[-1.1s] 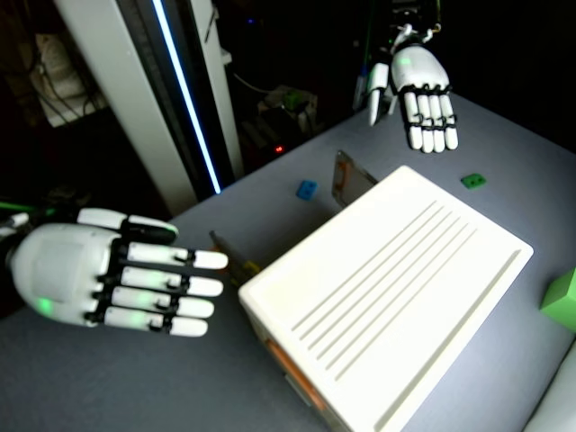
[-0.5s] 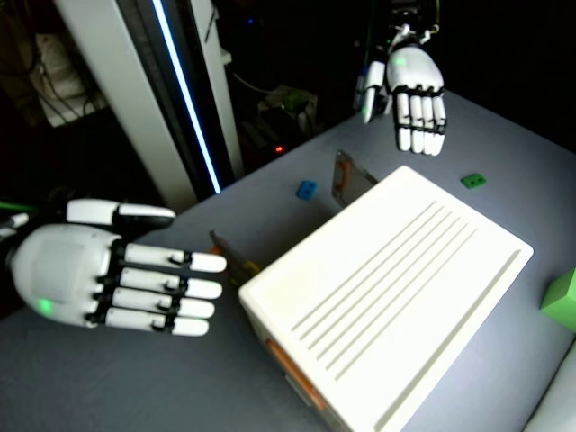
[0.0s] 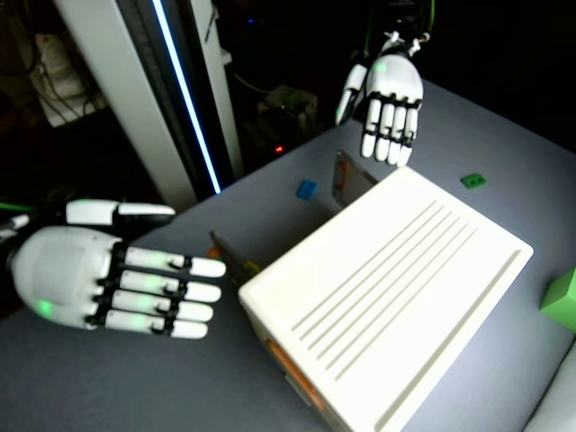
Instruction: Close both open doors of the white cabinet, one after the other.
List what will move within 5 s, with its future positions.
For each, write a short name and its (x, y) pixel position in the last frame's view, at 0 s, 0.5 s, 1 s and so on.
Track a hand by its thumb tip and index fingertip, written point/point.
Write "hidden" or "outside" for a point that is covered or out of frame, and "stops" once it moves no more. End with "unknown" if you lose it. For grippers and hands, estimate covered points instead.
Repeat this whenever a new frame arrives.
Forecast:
transparent cabinet door with orange handle: (355, 186) (347, 192) (344, 196) (340, 207) hidden hidden hidden hidden hidden hidden hidden
transparent cabinet door with orange handle: (234, 265) (234, 265) (234, 265) (234, 265) (234, 265) (234, 265) (234, 265) (234, 265) (248, 257) (265, 253) hidden
left robot hand: (174, 212)/(224, 269) (175, 209)/(226, 268) (175, 209)/(225, 269) (174, 211)/(225, 269) (174, 211)/(225, 269) (174, 216)/(223, 272) (172, 223)/(220, 276) (181, 220)/(231, 266) (192, 213)/(244, 254) (207, 205)/(261, 239) (208, 197)/(264, 231)
right robot hand: (338, 122)/(366, 156) (330, 129)/(352, 166) (321, 133)/(340, 172) (313, 138)/(328, 177) (314, 143)/(326, 182) (326, 141)/(345, 177) (346, 134)/(379, 165) (372, 121)/(420, 145) stops

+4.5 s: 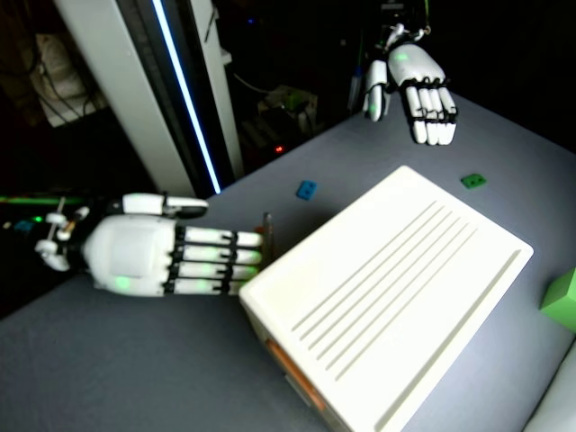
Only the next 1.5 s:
left robot hand: (207, 205)/(261, 239) (208, 197)/(264, 231) (208, 188)/(266, 223) (209, 181)/(268, 216)

